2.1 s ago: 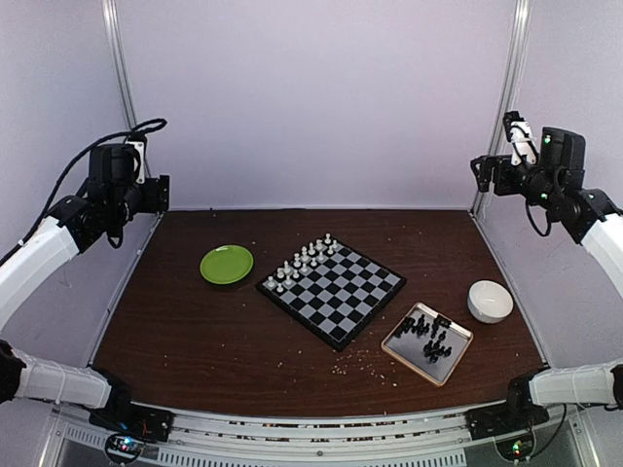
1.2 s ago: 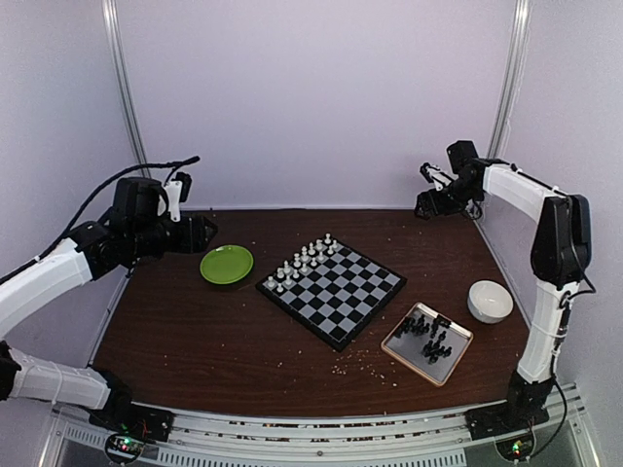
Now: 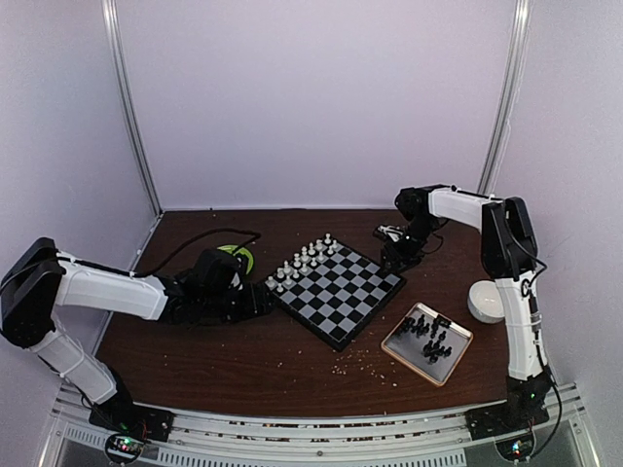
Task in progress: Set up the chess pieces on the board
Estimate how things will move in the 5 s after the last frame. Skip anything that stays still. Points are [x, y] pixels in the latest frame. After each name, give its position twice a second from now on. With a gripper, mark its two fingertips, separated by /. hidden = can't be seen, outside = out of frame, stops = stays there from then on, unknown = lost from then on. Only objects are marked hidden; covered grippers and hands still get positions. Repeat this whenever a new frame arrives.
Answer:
chessboard with white pieces: [331, 290] [327, 295] [323, 300] [318, 306] [317, 308] [315, 309] [311, 314] [311, 319] [308, 325] stops
robot's left gripper: [255, 308]/[278, 301] [240, 301]/[263, 292] [214, 282]/[229, 273] [231, 293]/[231, 292] [238, 297]/[238, 297] [245, 297]/[245, 297] [251, 304]/[251, 304] [247, 325]/[247, 325] [246, 342]/[247, 342] [236, 327]/[236, 327] [201, 217]/[226, 224]
robot's right gripper: [383, 276]/[396, 274] [383, 312]/[395, 306] [376, 281]/[389, 275] [368, 280]/[380, 278] [362, 290]/[373, 287] [357, 298]/[368, 294] [361, 314]/[372, 310] [359, 334]/[370, 328] [361, 343]/[372, 336] [360, 329]/[371, 320] [391, 264]/[403, 251]

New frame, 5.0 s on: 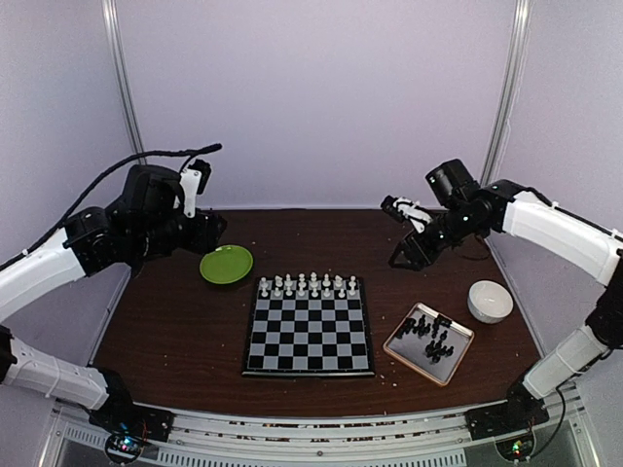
black chess pawn: [422, 320] [422, 320] [422, 320] [422, 320] [422, 320] [422, 320] [423, 317] [417, 305] [396, 303] [368, 331] [359, 341]
robot's left gripper: [201, 217]/[226, 224] [190, 191]/[227, 196] [186, 195]/[221, 201] [181, 192]/[217, 199] [182, 194]/[217, 200] stops
robot's right gripper: [391, 264]/[403, 251] [433, 254]/[450, 234] [433, 295]/[440, 284] [425, 315]/[430, 307] [423, 316]/[426, 311] [422, 317]/[424, 314] [422, 315]/[423, 314] [424, 306]/[425, 304] [385, 291]/[385, 289] [360, 335]/[360, 333] [360, 343]/[360, 341]

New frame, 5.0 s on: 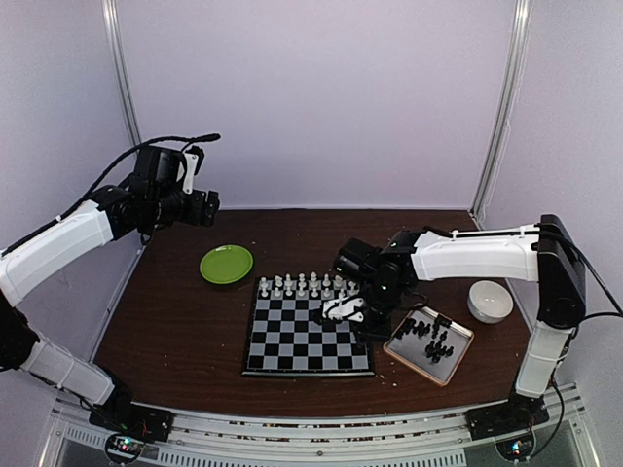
robot's left gripper: [183, 197]/[218, 205] [183, 198]/[217, 206] [183, 198]/[217, 206] [183, 198]/[217, 206] [192, 199]/[224, 209] [280, 245]/[300, 263] [298, 298]/[316, 312] [297, 301]/[317, 314] [294, 310]/[314, 323] [293, 313]/[313, 326] [292, 316]/[312, 329]
robot's right gripper: [360, 343]/[360, 341] [359, 346]/[359, 344] [358, 348]/[358, 345] [359, 354]/[359, 343] [383, 320]/[384, 310] [431, 317]/[434, 309] [440, 326]/[444, 317] [431, 325]/[433, 317] [427, 325]/[429, 318] stops

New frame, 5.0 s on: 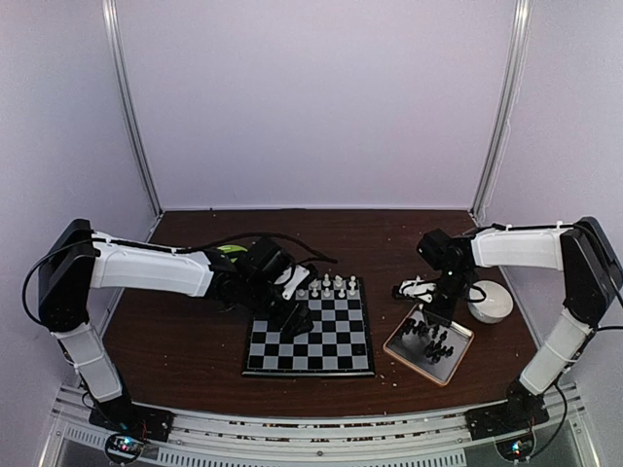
black chess pawn: [427, 329] [428, 321] [429, 312] [395, 303] [357, 328] [345, 345] stops
robot's left gripper: [292, 316]/[312, 329] [292, 316]/[311, 329] [290, 308]/[310, 322] [232, 192]/[257, 202] [181, 196]/[208, 203] [178, 191]/[206, 197] [178, 191]/[206, 198] [181, 192]/[208, 199] stops
robot's right gripper: [428, 325]/[428, 323] [429, 324]/[429, 322] [430, 314]/[431, 313] [401, 295]/[401, 293] [346, 331]/[345, 329] [347, 343]/[346, 341] [346, 347]/[346, 345] [345, 348]/[345, 346] [345, 348]/[345, 345] [345, 352]/[345, 342] [374, 303]/[375, 292]

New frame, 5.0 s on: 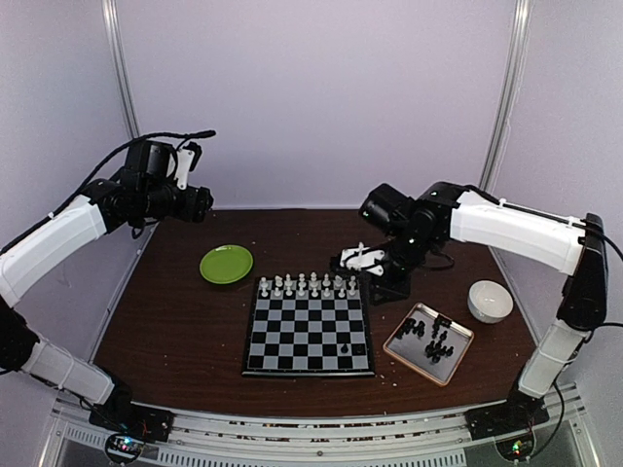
black chess pawn: [411, 324] [411, 324] [411, 324] [411, 324] [411, 324] [410, 323] [405, 320] [369, 319] [343, 327] [334, 342] [330, 348]
robot's right gripper: [374, 303]/[375, 292] [421, 309]/[424, 301] [414, 319]/[417, 311] [406, 324]/[408, 318] [404, 325]/[406, 322] [407, 319]/[407, 317] [409, 316]/[410, 315] [373, 306]/[373, 305] [334, 329]/[334, 327] [334, 342]/[334, 341] [332, 348]/[332, 346]

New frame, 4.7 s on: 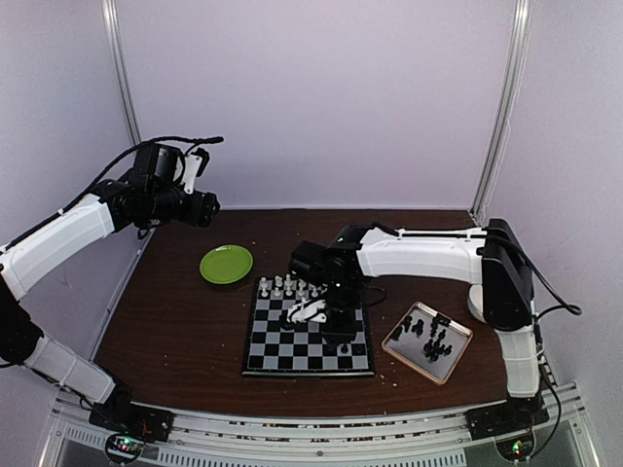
black chess pawn: [429, 343] [429, 343] [429, 343] [429, 343] [429, 343] [429, 343] [429, 343] [429, 343] [429, 343] [425, 342] [408, 331]
robot's right gripper: [333, 345]/[333, 343] [331, 350]/[331, 347] [332, 350]/[332, 345] [332, 351]/[332, 346] [332, 351]/[332, 342] [364, 318]/[365, 307] [426, 322]/[429, 314] [430, 342]/[434, 331] [428, 344]/[430, 337] [425, 339]/[426, 336] [417, 327]/[418, 325]

